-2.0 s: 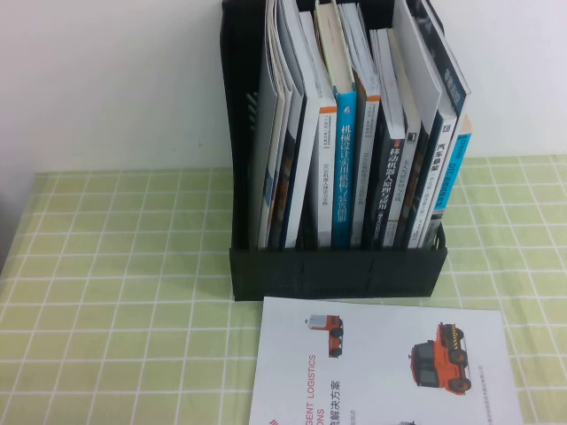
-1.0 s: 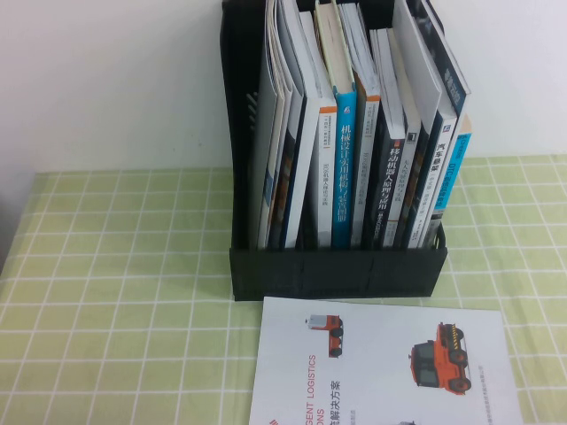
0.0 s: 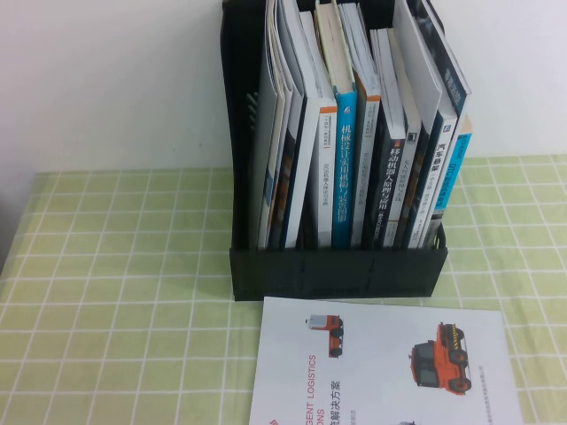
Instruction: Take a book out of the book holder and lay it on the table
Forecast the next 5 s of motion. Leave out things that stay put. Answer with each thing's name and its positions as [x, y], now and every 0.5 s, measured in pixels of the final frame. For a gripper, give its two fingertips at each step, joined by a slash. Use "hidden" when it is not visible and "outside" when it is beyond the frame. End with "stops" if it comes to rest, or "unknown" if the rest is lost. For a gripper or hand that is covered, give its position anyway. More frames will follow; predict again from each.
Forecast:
blue and grey book: [435, 158] [435, 158] [435, 158] [435, 158] [435, 158] [433, 158] [431, 158] [431, 158] [433, 158] [442, 154] [452, 142]
thin light grey book: [399, 148] [399, 148] [399, 148] [399, 148] [399, 148] [395, 148] [389, 148] [384, 148] [384, 148] [387, 148] [394, 148]
white book with black lettering: [420, 135] [420, 135] [420, 135] [420, 135] [420, 135] [415, 135] [408, 135] [402, 135] [402, 135] [405, 135] [413, 135]
tall dark blue book: [432, 122] [432, 122] [432, 122] [432, 122] [432, 122] [426, 122] [418, 121] [413, 120] [413, 120] [417, 121] [426, 121]
left gripper: outside outside outside [169, 143]/[169, 156] [412, 68]/[410, 80] [494, 53]/[494, 64] [473, 63]/[475, 72] [459, 64]/[461, 73] [459, 64]/[461, 73] [447, 55]/[449, 64] [416, 34]/[419, 43]
right gripper: outside outside outside outside outside [547, 200]/[565, 184] [502, 197]/[537, 180] [443, 190]/[497, 173] [431, 180]/[472, 171] [435, 176]/[460, 169] [445, 154]/[468, 149]

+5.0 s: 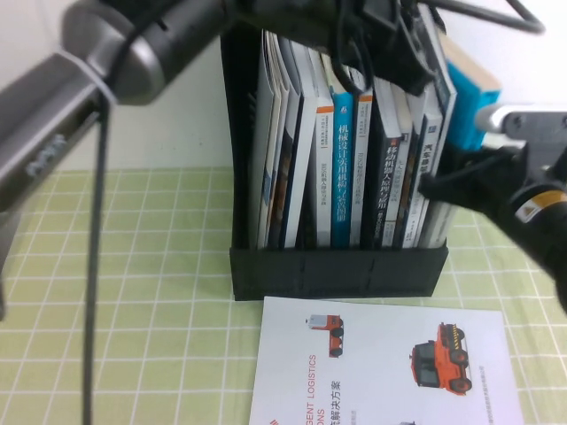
blue and grey book: [452, 142] [504, 119] [520, 185] [476, 288] [422, 338] [393, 356] [381, 352] [370, 373] [365, 382] stops
black book with white lettering: [380, 150] [386, 144] [395, 144] stops
thin light grey book: [394, 148] [400, 148] [410, 149] stops
white book with black lettering: [413, 135] [420, 135] [431, 135] [436, 135] stops
tall dark blue book: [426, 121] [435, 123] [447, 124] [452, 124] stops
left gripper: [416, 34]/[419, 43] [378, 12]/[380, 22] [316, 32]/[318, 44] [262, 83]/[263, 96] [232, 174]/[231, 189] [220, 211]/[218, 227] [221, 212]/[219, 228] [218, 221]/[215, 237] [174, 278]/[173, 294] [101, 369]/[106, 385] [83, 394]/[90, 409]
right gripper: [445, 154]/[468, 149] [518, 64]/[542, 58] outside [510, 250]/[524, 257] [426, 294]/[434, 312] [382, 317]/[386, 339] [363, 326]/[365, 345] [378, 338]/[378, 362] outside outside outside

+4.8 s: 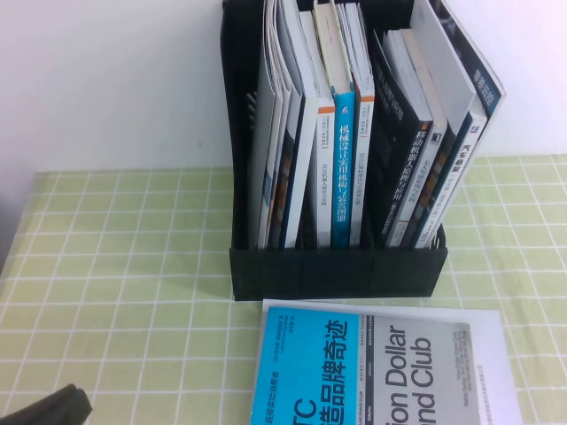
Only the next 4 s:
left gripper: [82, 393]/[89, 408] [83, 395]/[90, 409] [64, 387]/[71, 400] outside outside outside outside outside outside

